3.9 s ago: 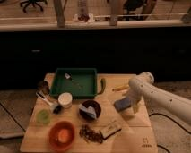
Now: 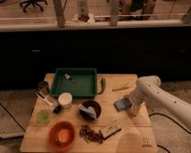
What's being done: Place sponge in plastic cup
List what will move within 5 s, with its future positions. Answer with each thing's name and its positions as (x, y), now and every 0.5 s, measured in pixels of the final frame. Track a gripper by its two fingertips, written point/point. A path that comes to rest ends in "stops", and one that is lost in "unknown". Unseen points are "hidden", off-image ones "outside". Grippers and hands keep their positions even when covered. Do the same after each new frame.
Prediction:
blue sponge: (123, 104) (123, 104) (123, 104) (123, 104) (123, 104) (121, 104) (120, 103) (118, 103) (117, 102) (115, 102) (114, 101)
robot's right gripper: (133, 115)/(123, 99) (134, 115)/(123, 99) (134, 115)/(123, 99) (130, 115)/(119, 99) (128, 114)/(118, 102) (124, 111)/(121, 107) (123, 109)/(123, 109) (124, 110)/(123, 109) (124, 110)/(123, 109) (125, 109)/(124, 108) (123, 107)/(122, 106)

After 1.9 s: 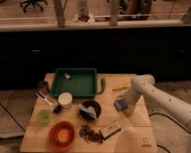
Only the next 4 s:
blue sponge: (123, 104) (122, 104) (120, 103) (119, 103) (117, 102) (116, 102) (114, 101) (113, 101) (111, 100)
robot's right gripper: (128, 115)/(117, 101) (125, 111)/(121, 106) (123, 109)/(122, 108) (124, 110)/(123, 109) (124, 110)/(123, 109) (124, 110)/(124, 109) (124, 108)/(123, 107) (120, 106)/(119, 105) (114, 104)/(113, 103)

